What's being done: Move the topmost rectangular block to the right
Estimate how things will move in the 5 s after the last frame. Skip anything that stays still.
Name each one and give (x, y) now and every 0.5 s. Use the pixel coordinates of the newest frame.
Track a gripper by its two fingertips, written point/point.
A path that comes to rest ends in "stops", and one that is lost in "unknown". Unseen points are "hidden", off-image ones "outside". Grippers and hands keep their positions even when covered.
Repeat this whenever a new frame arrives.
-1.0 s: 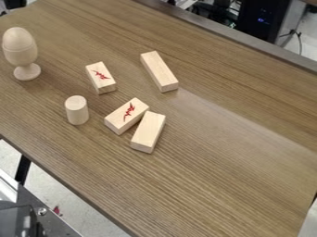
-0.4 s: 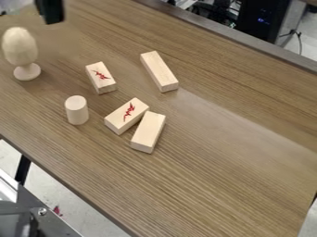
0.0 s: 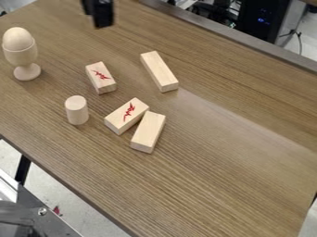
black robot gripper: (89, 14)/(104, 27) (105, 23)/(125, 40) (123, 23)/(151, 38) (142, 22)/(178, 33) (162, 41)/(201, 43) (161, 66)/(196, 60) (152, 72)/(187, 64) (152, 71)/(186, 64) (145, 75)/(179, 70) (145, 81)/(177, 76) (149, 80)/(171, 76)

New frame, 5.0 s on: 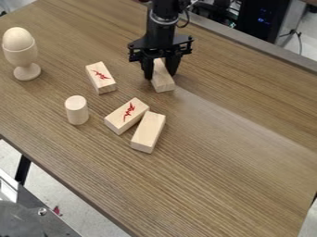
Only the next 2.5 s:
long plain wooden block: (158, 71) (151, 58) (168, 63) (191, 66) (208, 82) (214, 90)
black robot gripper: (149, 80)/(171, 76) (141, 67)/(163, 62) (159, 72)/(180, 63) (190, 78)/(205, 65) (207, 94)/(222, 80) (210, 103)/(227, 89)

